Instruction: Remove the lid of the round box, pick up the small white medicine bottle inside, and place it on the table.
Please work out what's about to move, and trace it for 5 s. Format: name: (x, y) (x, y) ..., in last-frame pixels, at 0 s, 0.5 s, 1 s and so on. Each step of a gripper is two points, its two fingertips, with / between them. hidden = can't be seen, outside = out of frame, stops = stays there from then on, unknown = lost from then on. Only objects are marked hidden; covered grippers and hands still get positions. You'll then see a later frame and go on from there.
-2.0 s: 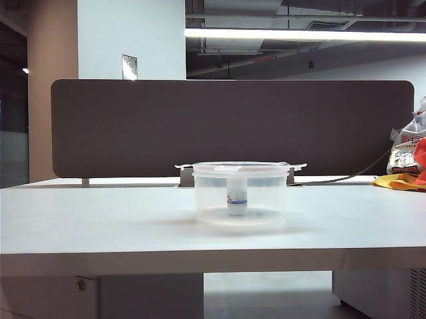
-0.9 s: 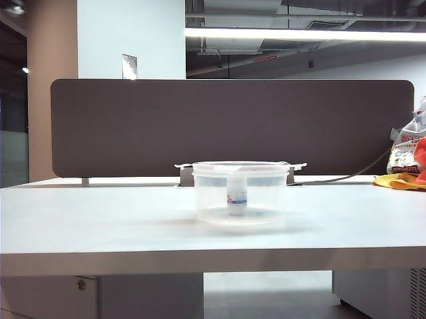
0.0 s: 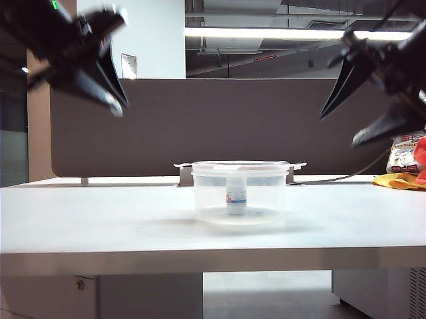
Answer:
robot's left gripper: (124, 109)/(131, 104) (168, 157)/(181, 139) (166, 165)/(181, 149) (169, 175)/(183, 158) (172, 170)/(185, 154) (174, 174)/(187, 157) (181, 163)/(184, 159) (189, 152)/(190, 150) (181, 163)/(194, 144) (181, 163)/(194, 144) (179, 167)/(192, 148)
robot's right gripper: (319, 123)/(349, 151) (300, 134)/(323, 162) (298, 148)/(316, 168) (288, 159)/(306, 179) (293, 163)/(300, 171) (295, 164)/(296, 165) (293, 161)/(294, 162) (286, 148)/(300, 167) (308, 152)/(324, 170) (289, 164)/(304, 182) (292, 166)/(296, 171)

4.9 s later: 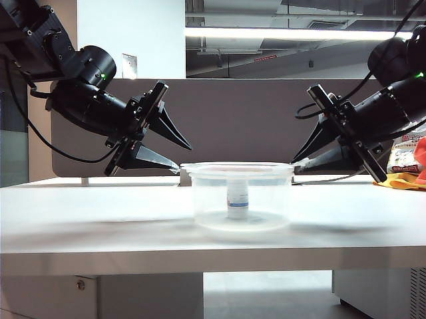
translucent round lid with tabs: (241, 167) (234, 157) (229, 136) (226, 87) (264, 77) (322, 94) (346, 132) (355, 156) (331, 178) (305, 196) (307, 198)
clear round plastic box: (242, 199) (237, 198) (239, 197) (250, 196) stops
small white medicine bottle: (238, 197) (233, 197) (234, 196) (246, 194) stops
robot's left gripper: (180, 165)/(193, 146) (167, 172)/(180, 154) (154, 176)/(167, 158) (123, 176)/(136, 159) (127, 171)/(139, 152) (125, 157)/(137, 139) (147, 72)/(157, 62) outside outside stops
robot's right gripper: (291, 165)/(298, 174) (287, 155)/(289, 158) (268, 105)/(269, 109) (255, 30)/(255, 34) (289, 24)/(288, 28) (346, 53)/(347, 56) (359, 89)/(360, 92) (365, 125)/(368, 127) (349, 154)/(363, 160) (327, 129)/(356, 143) (277, 123)/(306, 129)

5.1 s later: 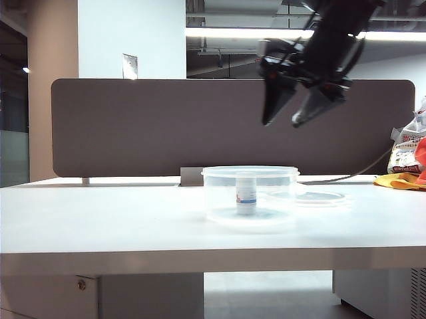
small white medicine bottle: (246, 194) (246, 194) (246, 194) (244, 194) (242, 193) (212, 143) (186, 183) (175, 202) (169, 207) stops
robot's left gripper: outside outside outside outside outside outside outside outside outside outside (73, 77)/(75, 76)
robot's right gripper: (265, 126)/(295, 130) (242, 167)/(274, 168) (231, 162)/(262, 166) (228, 178)/(255, 182) (234, 177)/(248, 179) (217, 121)/(231, 126) (164, 136)/(178, 140) (170, 180)/(185, 183) (156, 174)/(192, 181) (236, 37)/(237, 37) (340, 84)/(341, 84)

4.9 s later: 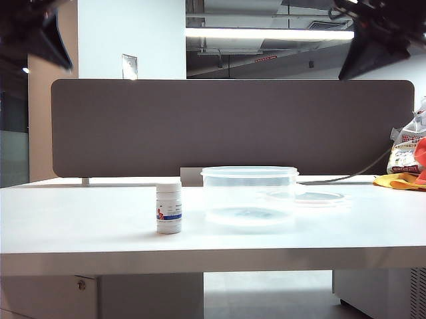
robot's left gripper: (72, 62)/(74, 61) (42, 77)/(45, 76) outside outside outside outside stops
robot's right gripper: (337, 79)/(338, 79) (387, 136)/(388, 136) outside outside outside outside outside outside outside outside outside

